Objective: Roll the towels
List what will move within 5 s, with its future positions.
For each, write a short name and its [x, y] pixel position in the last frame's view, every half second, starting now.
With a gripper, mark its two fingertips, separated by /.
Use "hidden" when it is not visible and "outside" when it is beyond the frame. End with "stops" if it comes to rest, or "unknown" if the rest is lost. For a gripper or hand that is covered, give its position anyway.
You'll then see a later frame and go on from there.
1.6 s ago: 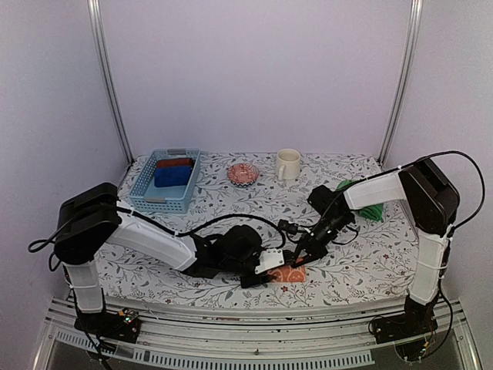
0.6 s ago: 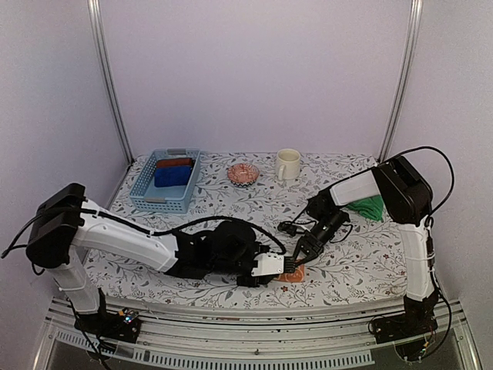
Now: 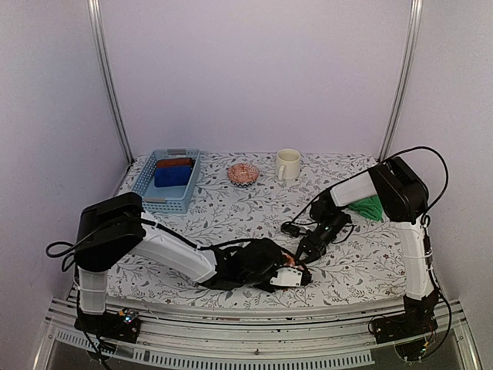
orange patterned rolled towel: [286, 264] [291, 258] [287, 241] [259, 209] [205, 175] [173, 168] [169, 182] [168, 184] [166, 186] stops
robot's left gripper: [287, 260]/[285, 275] [293, 256]/[291, 267] [284, 245]/[283, 249] [256, 205]/[256, 210] [198, 161]/[199, 165] [163, 162]/[165, 165] [166, 169]/[168, 173] [167, 177]/[169, 182] [164, 166]/[171, 182] [166, 173]/[174, 189] [160, 153]/[172, 166]
robot's right gripper: [295, 267]/[295, 268] [299, 262]/[300, 264] [319, 230]/[319, 234] [333, 228]/[334, 230] [332, 228]/[334, 230] [332, 230]/[334, 232] [332, 232]/[333, 234] stops

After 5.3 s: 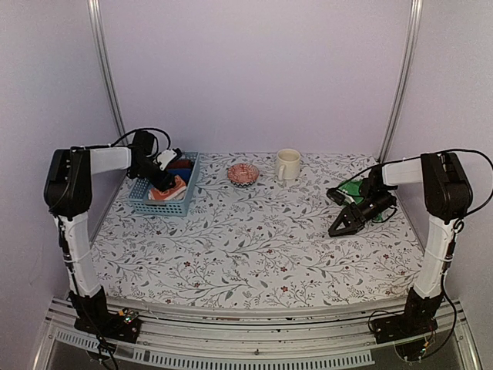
orange patterned rolled towel: [167, 189] [166, 191] [166, 192] [166, 196] [165, 202] [165, 207] [165, 207] [164, 208] stops
light blue plastic basket: [165, 184] [165, 184] [165, 184] [165, 186] [164, 190] [163, 195] stops
dark blue rolled towel: [173, 177] [173, 177] [173, 177] [172, 180] [171, 185] [171, 190] stops
reddish brown rolled towel: [175, 165] [175, 165] [175, 165] [174, 167] [174, 170] [174, 175] stops
robot's left gripper: [164, 176]/[174, 186] [167, 188]/[176, 196] [170, 194]/[173, 197] [170, 195]/[172, 199] [173, 208]/[175, 215] [169, 196]/[172, 207] [172, 178]/[172, 178] [186, 203]/[187, 203] [181, 206]/[181, 206] [176, 205]/[176, 205] [154, 136]/[175, 145]
robot's right gripper: [330, 232]/[330, 236] [330, 233]/[330, 236] [330, 233]/[330, 236] [329, 234]/[330, 237] [329, 234]/[330, 237] [329, 234]/[330, 237] [330, 234]/[330, 237] [329, 234]/[330, 237] [330, 235]/[330, 238] [331, 232]/[332, 234] [359, 170]/[375, 161]

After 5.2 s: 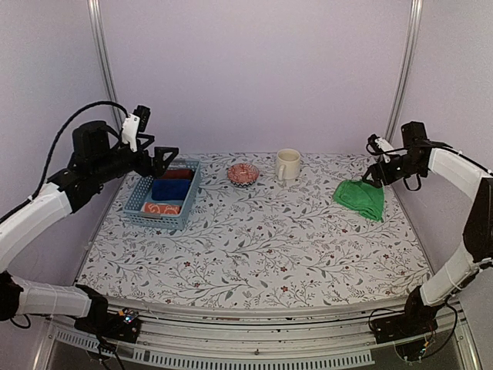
green towel: [361, 200] [361, 200] [361, 200] [361, 197] [338, 171] [286, 219] [268, 256] [266, 261] [266, 261] [274, 254] [282, 248]
robot's left gripper: [154, 139]/[178, 151] [150, 157]/[178, 162] [172, 160]/[196, 167] [165, 156]/[192, 161] [187, 157]/[198, 160] [184, 157]/[194, 159] [199, 193]/[207, 196] [195, 224]/[203, 228] [192, 239]/[202, 244] [197, 242]/[207, 249] [203, 239]/[212, 248]
robot's right gripper: [363, 179]/[378, 172] [355, 186]/[365, 184] [350, 184]/[360, 182] [355, 178]/[356, 178] [326, 116]/[327, 116] [330, 119]/[330, 118] [351, 215]/[357, 209] [346, 207]/[353, 204] [334, 213]/[342, 214] [333, 208]/[334, 208] [351, 183]/[352, 183]

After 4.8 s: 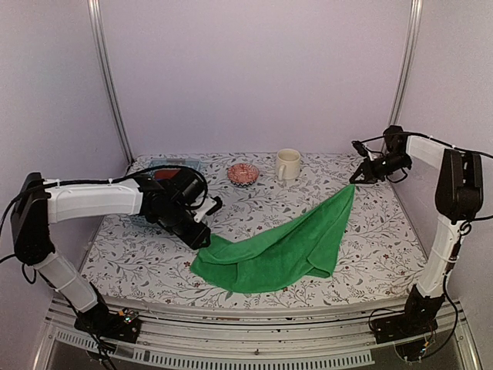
green towel: [282, 248] [283, 248] [283, 247] [283, 247] [283, 247] [281, 213] [277, 168] [283, 253] [289, 250] stops
robot's left gripper: [199, 238]/[209, 246] [204, 246]/[214, 257] [201, 256]/[214, 262] [209, 254]/[221, 258] [214, 258]/[219, 259] [203, 202]/[203, 202] [178, 158]/[178, 158] [169, 200]/[169, 200] [216, 197]/[224, 196] [213, 210]/[218, 210] [202, 248]/[203, 248]
robot's right gripper: [350, 182]/[350, 182] [349, 190]/[350, 190] [349, 190]/[349, 190] [349, 192]/[349, 192] [348, 192]/[349, 192] [363, 163]/[363, 163] [392, 133]/[392, 133] [403, 172]/[403, 171] [370, 189]/[375, 188] [375, 195]/[381, 191] [370, 253]/[371, 248]

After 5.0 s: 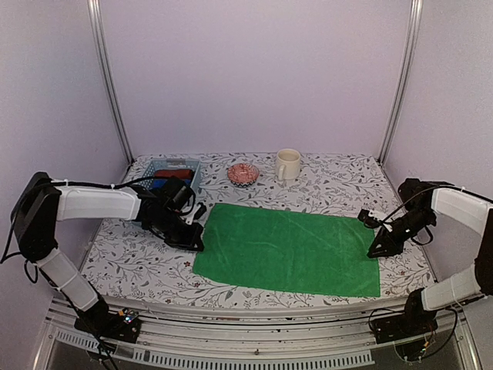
robot's left gripper: [203, 250]/[203, 250] [201, 267]/[201, 267] [199, 286]/[199, 286] [203, 290]/[206, 291] [186, 225]/[203, 228] [198, 219]/[212, 221] [199, 226]/[211, 227] [197, 228]/[209, 227] [205, 218]/[216, 217] [209, 224]/[213, 224] [211, 204]/[212, 204]
robot's right gripper: [369, 255]/[371, 251] [370, 283]/[371, 280] [374, 281]/[374, 279] [385, 268]/[385, 262] [370, 207]/[373, 203] [364, 214]/[369, 212] [362, 213]/[367, 211] [364, 211]/[365, 210] [362, 204]/[363, 204] [361, 206]/[362, 206] [363, 189]/[363, 189]

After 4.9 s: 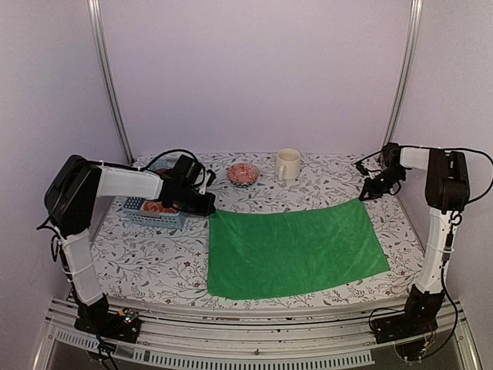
green towel: [295, 251] [294, 234] [293, 234] [293, 240] [294, 245] [295, 248] stops
robot's left gripper: [213, 210]/[213, 210] [209, 195]/[209, 195] [207, 195]/[207, 195] [208, 205]/[208, 205] [209, 220]/[210, 220] [210, 226]/[211, 226] [210, 240]/[210, 240] [209, 253]/[209, 254] [209, 258]/[210, 259] [210, 262]/[210, 264] [200, 251]/[204, 264]
robot's right gripper: [362, 198]/[362, 198] [365, 185]/[366, 185] [371, 192]/[372, 192] [375, 203]/[375, 203] [383, 208]/[383, 208] [384, 216]/[384, 215] [389, 225]/[390, 225] [389, 234]/[389, 233] [389, 239]/[390, 239] [391, 245]/[391, 245] [390, 245]/[394, 241]

